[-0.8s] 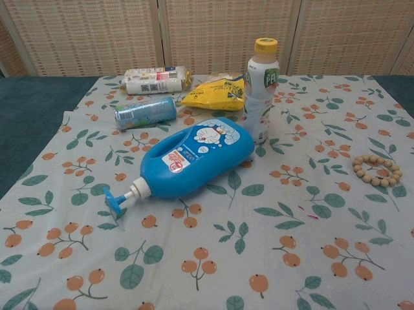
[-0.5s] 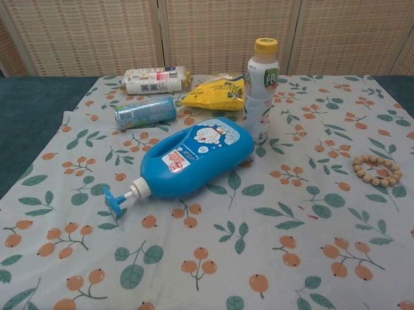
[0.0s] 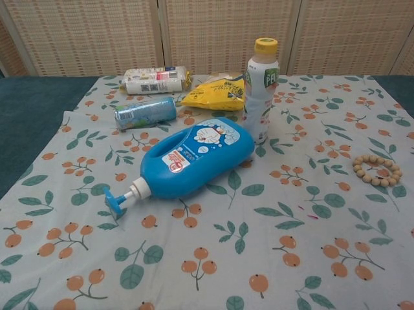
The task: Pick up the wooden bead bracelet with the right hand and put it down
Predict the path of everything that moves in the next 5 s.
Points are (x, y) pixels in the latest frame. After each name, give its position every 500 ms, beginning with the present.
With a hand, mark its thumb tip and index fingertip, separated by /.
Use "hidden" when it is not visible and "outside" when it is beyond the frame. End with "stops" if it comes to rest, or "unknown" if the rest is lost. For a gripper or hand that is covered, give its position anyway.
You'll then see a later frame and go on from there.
wooden bead bracelet: (377, 170) (377, 170) (377, 170) (385, 176) (383, 176) (359, 145) (367, 109) (352, 123) (340, 139) (334, 145) (327, 146)
right robot hand: outside (413, 187)/(391, 165) (404, 192)/(378, 172) (395, 194)/(392, 184) (387, 188)/(382, 178) (360, 133)/(367, 149) (382, 101)/(363, 89) (376, 90)/(332, 105) (356, 104)/(335, 126) (348, 113)/(335, 131) (345, 129)/(330, 132)

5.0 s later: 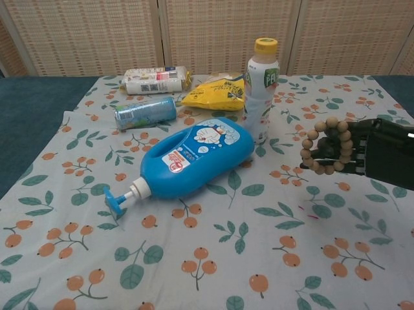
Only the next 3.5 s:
wooden bead bracelet: (327, 146) (326, 147) (331, 141) (333, 133) (328, 129) (338, 132) (367, 154) (377, 167)
right robot hand: (345, 129)/(330, 132) (351, 107)/(322, 135) (352, 103)/(331, 128) (351, 108)/(338, 117) (345, 109)/(331, 114) (361, 123)/(343, 130) (397, 157)/(373, 161) (406, 170)/(380, 138)

